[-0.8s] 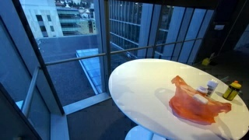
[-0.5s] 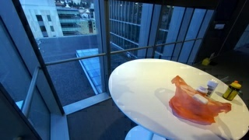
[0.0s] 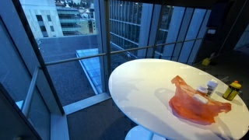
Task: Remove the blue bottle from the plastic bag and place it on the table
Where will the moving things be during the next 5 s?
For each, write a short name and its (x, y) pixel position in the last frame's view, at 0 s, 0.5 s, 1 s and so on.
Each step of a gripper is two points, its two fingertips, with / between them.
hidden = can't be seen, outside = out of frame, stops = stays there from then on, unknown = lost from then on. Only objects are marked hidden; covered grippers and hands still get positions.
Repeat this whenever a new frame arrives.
blue bottle with white cap: (198, 103) (198, 103) (198, 103) (198, 103) (198, 103) (198, 103) (198, 103) (198, 103) (198, 104) (197, 98) (196, 89)
gripper: (219, 32)/(211, 41) (212, 45)/(200, 51) (213, 59)/(201, 65) (217, 71)/(203, 74) (217, 73)/(204, 75) (217, 77)/(203, 79) (206, 84)/(194, 87) (204, 94)/(192, 98) (205, 99)/(194, 104) (200, 100)/(195, 102) (200, 87)/(194, 89)

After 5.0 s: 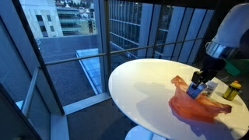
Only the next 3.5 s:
blue bottle with white cap: (196, 89) (205, 86) (214, 82) (218, 84) (220, 90) (222, 97) (223, 99) (222, 100)
gripper: (200, 87)/(194, 89) (209, 76)/(202, 77) (219, 75)/(212, 75) (228, 84)/(220, 83) (231, 92)/(223, 91) (227, 96)/(220, 96) (230, 98)/(219, 99) (232, 92)/(219, 93)

